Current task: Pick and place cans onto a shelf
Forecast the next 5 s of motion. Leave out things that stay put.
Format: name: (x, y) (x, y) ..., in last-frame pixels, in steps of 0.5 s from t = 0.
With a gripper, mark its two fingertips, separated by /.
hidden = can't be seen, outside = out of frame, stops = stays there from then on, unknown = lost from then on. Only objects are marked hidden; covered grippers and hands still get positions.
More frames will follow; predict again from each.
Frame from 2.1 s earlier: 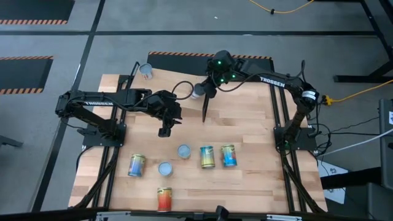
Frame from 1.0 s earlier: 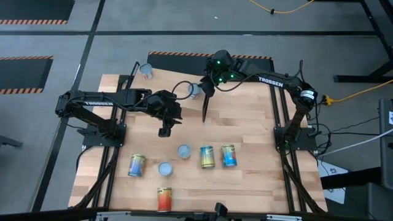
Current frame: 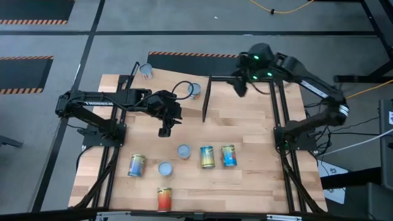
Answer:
white and pink can: (194, 91) (194, 91) (194, 91) (194, 91) (194, 91) (194, 91) (194, 91) (192, 90) (188, 88) (168, 82) (139, 82)
robot's left gripper: (182, 119)/(182, 123) (182, 119)/(182, 123) (194, 106)/(194, 110) (201, 85)/(202, 88) (199, 87)/(200, 90) (196, 90)/(196, 93) (194, 92)/(194, 95) (192, 92)/(192, 95) (191, 92)/(191, 92) (170, 84)/(170, 84) (141, 84)/(141, 84)
robot's right gripper: (228, 83)/(231, 77) (249, 106)/(252, 99) (242, 110)/(244, 103) (238, 111)/(239, 104) stops

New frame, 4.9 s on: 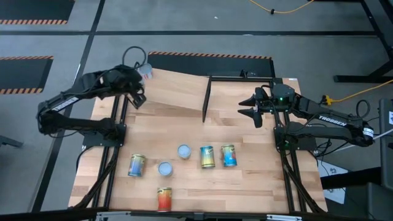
robot's left gripper: (142, 85)/(142, 85) (142, 87)/(142, 87) (142, 87)/(142, 88) (142, 86)/(142, 87) (141, 86)/(142, 87) (140, 85)/(143, 88) (141, 83)/(144, 86) (152, 86)/(154, 89) (163, 117)/(164, 121) (168, 146)/(167, 151) (166, 157)/(166, 161)

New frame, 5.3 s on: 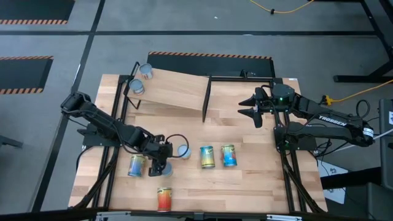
pale green can: (165, 169) (165, 169) (166, 170) (168, 168) (170, 166) (175, 147) (172, 102) (165, 78) (161, 71) stops
robot's left gripper: (166, 160)/(166, 164) (168, 159)/(167, 163) (168, 160)/(168, 165) (168, 162)/(168, 163) (170, 161)/(170, 161) (177, 143)/(177, 143) (173, 90)/(173, 91) (156, 64)/(156, 64) (158, 63)/(159, 63) stops

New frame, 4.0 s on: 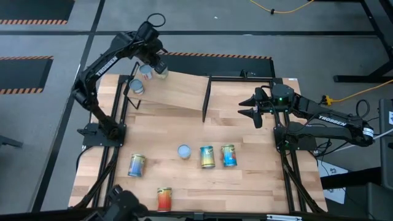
robot's left gripper: (158, 63)/(159, 63) (159, 65)/(160, 65) (159, 65)/(160, 65) (157, 63)/(159, 64) (160, 60)/(162, 62) (172, 70)/(174, 72) (186, 101)/(186, 104) (192, 132)/(191, 135) (190, 138)/(189, 141) (191, 141)/(190, 144) (190, 144)/(189, 147)

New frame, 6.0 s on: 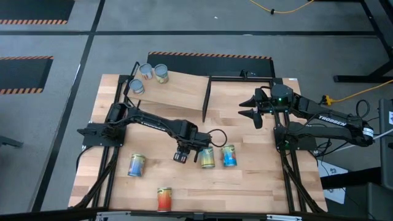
yellow and green can: (184, 152) (184, 152) (183, 144) (171, 112) (156, 88) (152, 86) (153, 87) stops
robot's left gripper: (188, 145)/(187, 148) (187, 147)/(187, 147) (184, 139)/(184, 139) (170, 104)/(170, 104) (150, 79)/(151, 79) (145, 84)/(145, 84) (147, 83)/(148, 84) (149, 81)/(150, 82) stops

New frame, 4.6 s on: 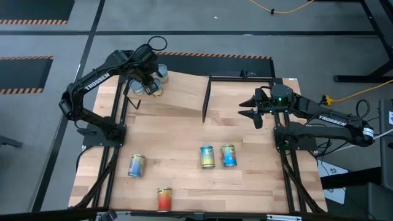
robot's left gripper: (149, 79)/(151, 82) (149, 79)/(151, 82) (150, 81)/(151, 84) (161, 105)/(162, 109) (171, 126)/(171, 130) (170, 131)/(170, 135) (171, 131)/(170, 135) (171, 131)/(171, 135) (171, 131)/(171, 135) (176, 137)/(176, 141) (185, 144)/(185, 148)
robot's right gripper: (238, 112)/(239, 106) (238, 112)/(239, 106) (238, 112)/(239, 106) (237, 116)/(238, 109) (223, 133)/(221, 126) (213, 143)/(211, 136) (211, 144)/(210, 136) (210, 148)/(209, 141) (210, 151)/(209, 145) (211, 151)/(209, 144) (214, 163)/(210, 155)

